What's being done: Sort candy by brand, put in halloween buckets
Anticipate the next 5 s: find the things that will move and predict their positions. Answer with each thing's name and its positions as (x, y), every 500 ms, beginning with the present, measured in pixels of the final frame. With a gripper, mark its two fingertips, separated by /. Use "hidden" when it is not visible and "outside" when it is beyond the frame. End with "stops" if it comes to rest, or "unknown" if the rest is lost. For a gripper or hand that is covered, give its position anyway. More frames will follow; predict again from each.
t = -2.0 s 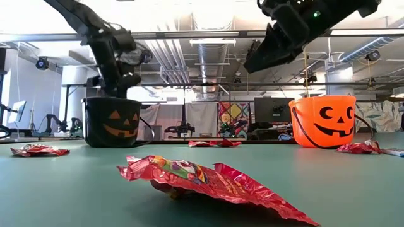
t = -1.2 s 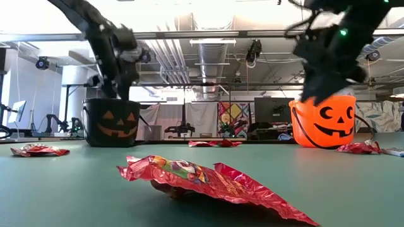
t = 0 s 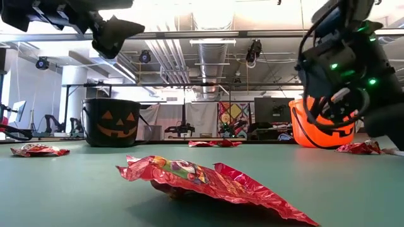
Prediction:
blue and white candy bar: (396, 152) (345, 155) (287, 156) (265, 155) (265, 155) (265, 155) (263, 155) (250, 148) (192, 114) (134, 81) hidden
red candy packet: (359, 148) (330, 147) (313, 147) stops
robot's left gripper: (142, 28)/(132, 7) (164, 42)/(159, 23) (172, 87)/(166, 70) (172, 108)/(168, 91) (203, 108)/(206, 93) (241, 124)/(260, 114) (243, 156)/(262, 158) (244, 155)/(250, 156) (188, 91)/(191, 89) (124, 78)/(129, 79) (114, 100)/(118, 101)
robot's right gripper: outside (301, 136)/(300, 136) (311, 150)/(311, 150) (267, 131)/(267, 131) (247, 139)/(247, 139) (293, 109)/(293, 109) (296, 78)/(296, 78) (292, 87)/(292, 87) (285, 84)/(285, 84) (281, 85)/(281, 85) (298, 91)/(299, 91)

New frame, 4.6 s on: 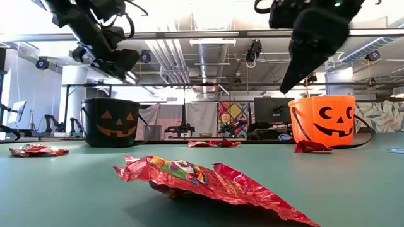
blue and white candy bar: (398, 150) (398, 150) (398, 150) (398, 150) (385, 152) (328, 155) (232, 158) (232, 158) (240, 156) (256, 153) (250, 154)
robot's left gripper: (119, 77)/(124, 78) (112, 105)/(117, 105) (113, 105)/(122, 108) (130, 69)/(140, 68) (139, 37)/(139, 29) (160, 30)/(160, 18) (176, 88)/(169, 82) (225, 118)/(210, 119) (234, 151)/(208, 157) (258, 159)/(241, 165) (248, 162)/(245, 163)
robot's right gripper: (283, 87)/(283, 87) (311, 93)/(311, 93) (370, 115)/(367, 108) outside outside (311, 149)/(311, 149) (261, 92)/(261, 92) (294, 131)/(294, 131) (303, 118)/(303, 118) (298, 118)/(298, 118) (298, 118)/(298, 118)

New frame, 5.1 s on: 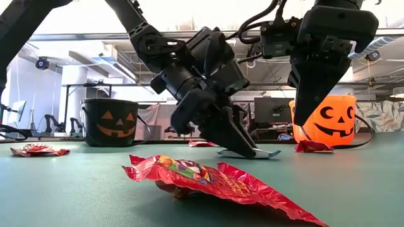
blue and white candy bar: (249, 154) (205, 107) (164, 87) (128, 73) hidden hidden hidden hidden hidden hidden hidden
robot's left gripper: (248, 160)/(245, 161) (210, 97)/(209, 97) (171, 69)/(171, 68) (130, 76)/(130, 76) (118, 114)/(118, 114) (118, 105)/(123, 105) (119, 65)/(117, 51) outside outside outside (143, 134)/(144, 139)
robot's right gripper: (298, 118)/(298, 118) (303, 118)/(302, 119) (292, 110)/(292, 110) (276, 90)/(275, 90) (277, 89)/(277, 90) (278, 89)/(277, 90) (267, 89)/(267, 89) (224, 74)/(224, 74) (211, 69)/(211, 69) (217, 72)/(217, 72) (237, 76)/(237, 76)

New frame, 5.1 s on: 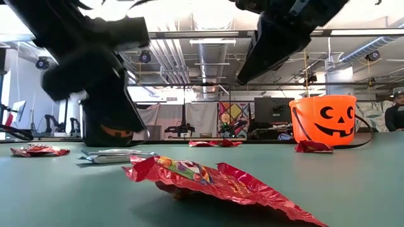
blue and white candy bar: (117, 158) (117, 158) (125, 157) (128, 153) (134, 151) hidden (114, 137) (117, 63) hidden hidden hidden
blue and white candy bar: (112, 153) (112, 153) (112, 153) (117, 153) hidden (145, 154) (126, 153) stops
robot's left gripper: (139, 125)/(139, 129) (133, 131)/(134, 127) (137, 149)/(144, 152) (122, 151)/(131, 152) (128, 155)/(136, 156) (136, 165)/(142, 167) (129, 135)/(131, 134) (135, 67)/(139, 67) (110, 103)/(114, 103) (107, 119)/(117, 120) (119, 73)/(129, 68)
robot's right gripper: (243, 76)/(243, 76) (245, 77)/(245, 77) (244, 79)/(244, 79) (239, 82)/(239, 82) (235, 84)/(235, 85) (235, 85)/(235, 85) (235, 85)/(235, 85) (237, 86)/(237, 86) (259, 94)/(259, 94) (264, 93)/(264, 94) (262, 93)/(262, 93)

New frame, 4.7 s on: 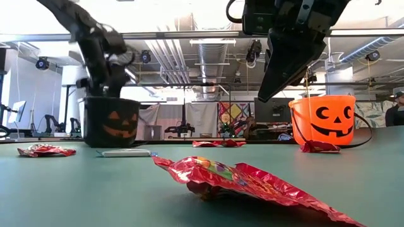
blue and white candy bar: (126, 153) (126, 153) (126, 153) (126, 153) (126, 153) (114, 142) hidden hidden hidden hidden hidden
robot's left gripper: (107, 107)/(118, 107) (129, 54)/(135, 45) (139, 67)/(135, 51) (138, 130)/(136, 133) (136, 163)/(138, 171) (128, 160)/(129, 161) (143, 79)/(144, 78) (116, 87)/(119, 88) (106, 109)/(114, 112) (132, 54)/(139, 43) outside
robot's right gripper: (264, 93)/(264, 94) (260, 93)/(260, 93) (258, 93)/(258, 93) (257, 92)/(257, 92) (259, 92)/(259, 92) (276, 98)/(276, 98) (289, 85)/(289, 85) (307, 86)/(307, 86) (315, 83)/(315, 83) (340, 84)/(339, 84) (390, 75)/(390, 75)

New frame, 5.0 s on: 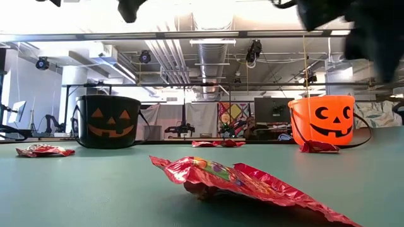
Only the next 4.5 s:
blue and white candy bar: hidden hidden hidden hidden (321, 162) (289, 159) (268, 156) (268, 156) (262, 155) (229, 130)
robot's left gripper: outside (175, 25)/outside (175, 21)/outside (181, 26)/(172, 3) (206, 85)/(197, 76) (235, 121)/(237, 115) (247, 124)/(259, 117) (253, 158)/(271, 162) (243, 170)/(249, 173) (224, 132)/(228, 134)
robot's right gripper: (390, 75)/(390, 75) outside outside outside outside (263, 127)/(263, 127) (284, 78)/(284, 78) (289, 77)/(289, 77) (302, 81)/(302, 81) (326, 88)/(326, 88)

